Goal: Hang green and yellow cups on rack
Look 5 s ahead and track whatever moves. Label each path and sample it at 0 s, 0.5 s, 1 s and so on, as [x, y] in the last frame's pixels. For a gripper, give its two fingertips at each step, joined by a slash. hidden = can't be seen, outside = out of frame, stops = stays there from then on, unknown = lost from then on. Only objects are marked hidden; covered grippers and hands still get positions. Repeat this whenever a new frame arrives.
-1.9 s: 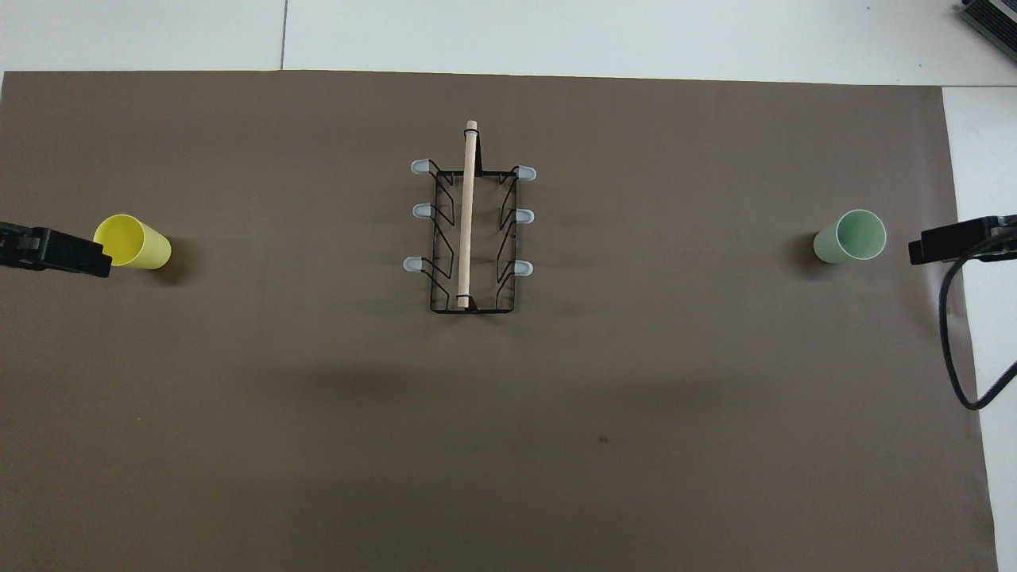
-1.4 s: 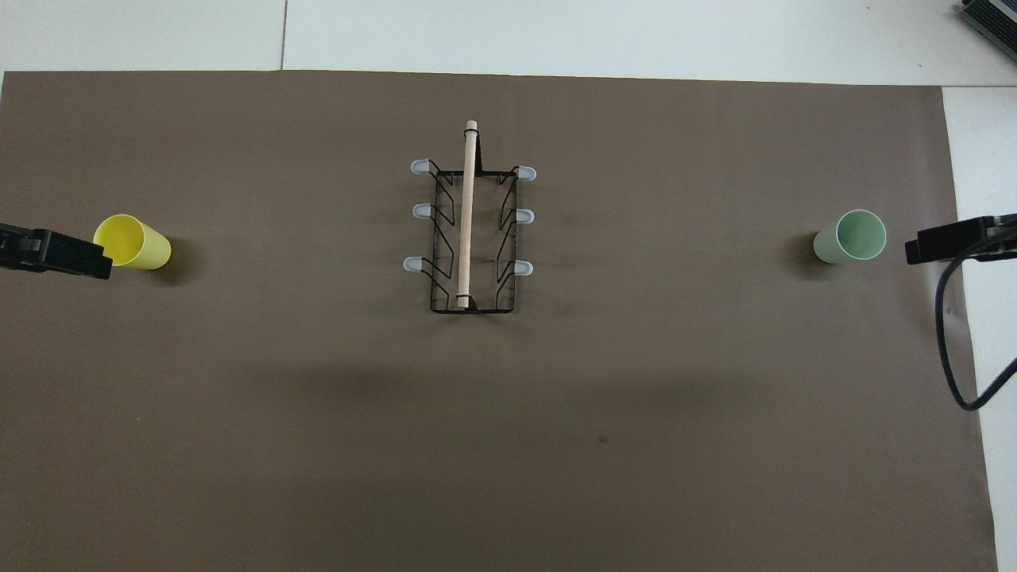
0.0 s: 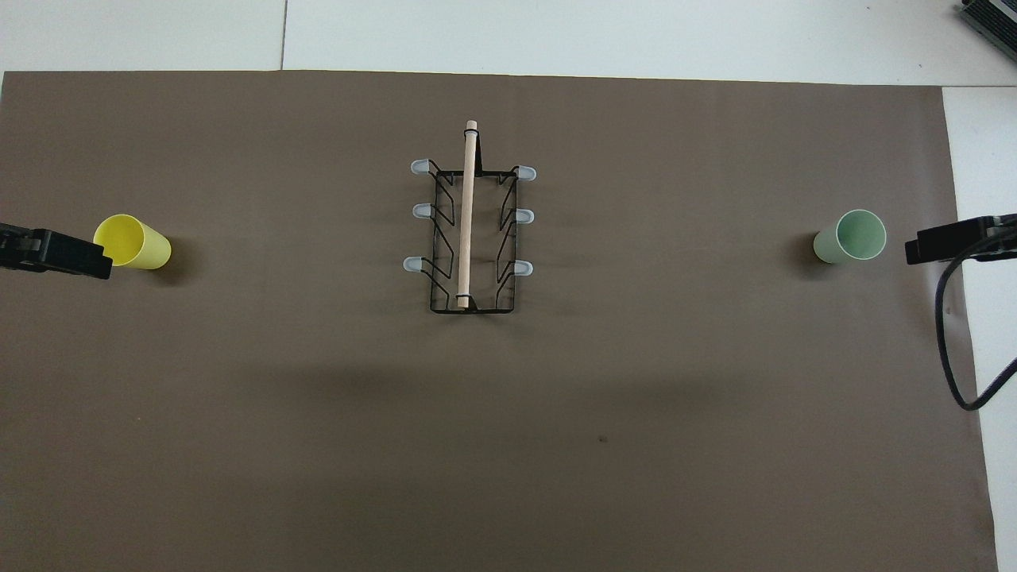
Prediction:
robot's left gripper: [101, 267]/[15, 259] [100, 242]/[15, 243] [98, 197]/[21, 223] [91, 177]/[30, 219] [91, 153]/[51, 202] [80, 172]/[58, 226] [65, 190]/[62, 247] [101, 221]/[105, 274] [131, 228]/[143, 279] [147, 230]/[163, 279] [159, 234]/[171, 277]
robot's right gripper: [1005, 248]/[916, 253] [1005, 247]/[916, 253] [976, 232]/[892, 237] [925, 222]/[847, 231] [909, 211]/[840, 248] [905, 225]/[854, 280] [882, 221]/[859, 289] [856, 214]/[850, 278] [833, 218]/[834, 277] [813, 219]/[820, 274] [806, 219]/[818, 272]

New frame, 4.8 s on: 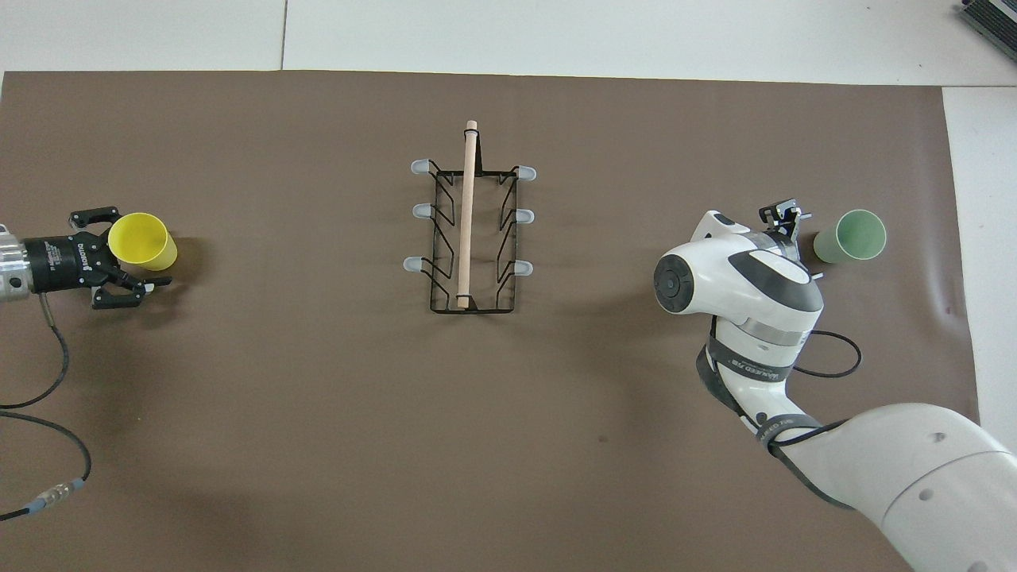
yellow cup: [143, 241] [139, 245] [118, 220] [122, 196] [156, 176] [226, 203] [318, 231] [350, 222] [380, 224] [402, 240] [419, 265]
green cup: [850, 237] [850, 237] [851, 237] [857, 237] [864, 237] [866, 242] [863, 236] [866, 234] hidden [712, 235] [665, 203]
robot's left gripper: [152, 226]/[167, 277] [154, 227]/[166, 264] [130, 197]/[146, 236] [137, 165]/[151, 210] [169, 139]/[175, 188] [261, 170]/[250, 207] [330, 194]/[305, 219] [360, 181]/[331, 201] [389, 187]/[359, 206] [415, 207]/[384, 223] [429, 232]/[400, 249]
robot's right gripper: [806, 217]/[817, 271] [815, 222]/[827, 276] [835, 218]/[848, 271] [841, 215]/[854, 268] [850, 215]/[864, 267] [853, 222]/[863, 258] [849, 214]/[857, 251] [835, 218]/[834, 259] [773, 235]/[759, 277] [716, 225]/[695, 267] [662, 186]/[631, 226]

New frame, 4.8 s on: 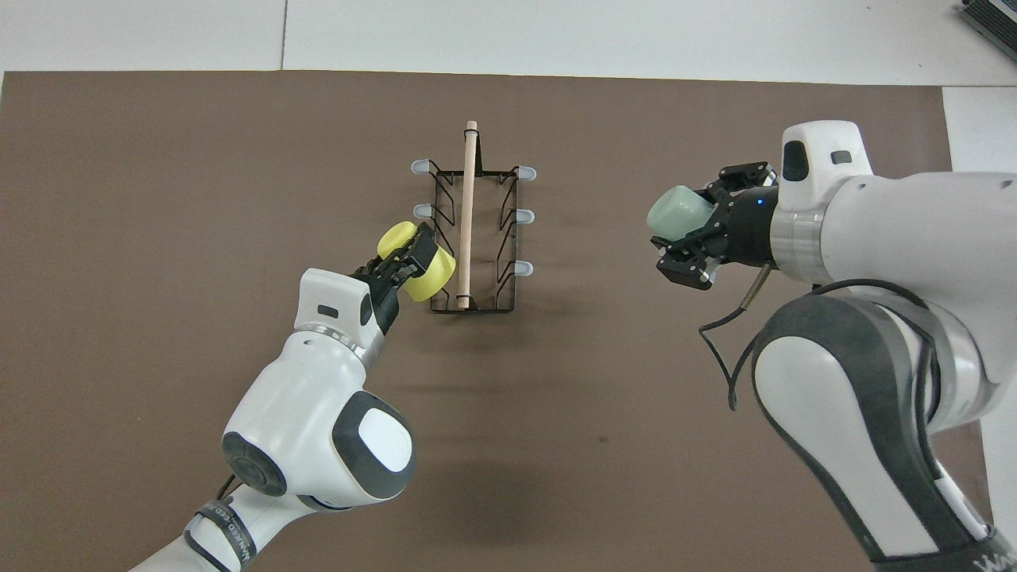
green cup: [683, 214] [632, 181] [614, 169] [579, 197] [543, 225] [524, 239] [514, 247] [514, 251] [517, 262] stops
robot's left gripper: [425, 225]/[396, 243] [432, 237]/[402, 254] [438, 236]/[396, 260] [422, 204]/[383, 233] [356, 162]/[318, 192] [270, 157]/[216, 168] [176, 183]/[96, 173] [138, 233]/[52, 220] [135, 271]/[49, 257] [134, 286]/[50, 273] [132, 288]/[48, 275]
robot's right gripper: [686, 202]/[658, 242] [629, 165]/[596, 204] [612, 149]/[579, 188] [570, 175]/[536, 213] [541, 200]/[508, 236] [519, 215]/[487, 249] [513, 223]/[485, 257] [510, 228]/[484, 262] [515, 228]/[485, 266] [527, 227]/[488, 274] [536, 230]/[497, 275]

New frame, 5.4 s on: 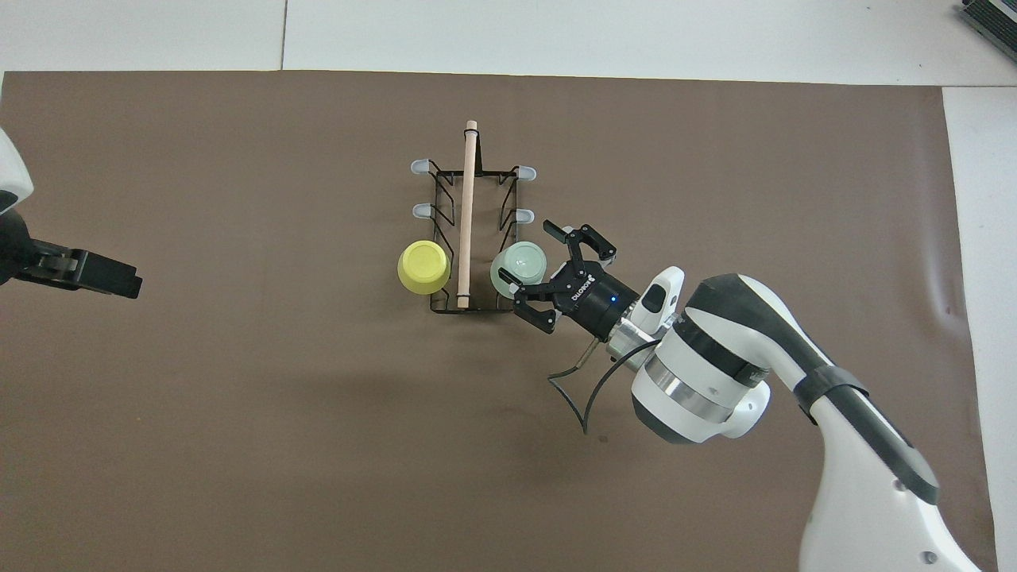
robot's right gripper: [542, 227]/[502, 270] [544, 209]/[500, 253] [573, 175]/[527, 226] [619, 140]/[580, 202] [678, 108]/[644, 178] [694, 125]/[663, 194] [754, 180]/[720, 237] [825, 244]/[775, 281] [890, 287]/[828, 308] [963, 310]/[889, 331] [1006, 315]/[922, 328]

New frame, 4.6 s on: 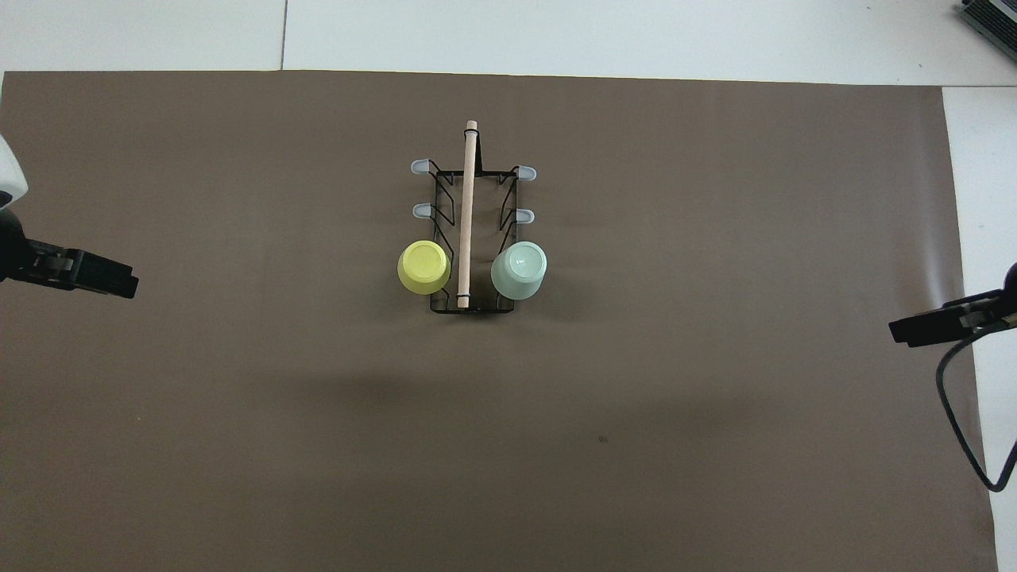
robot's right gripper: [972, 311]/[897, 332] [1009, 317]/[924, 329] [1011, 313]/[923, 322] [1003, 306]/[916, 306] [976, 303]/[888, 293] [964, 261]/[879, 254] [981, 252]/[896, 251] [983, 246]/[898, 244] [980, 245]/[895, 243] stops

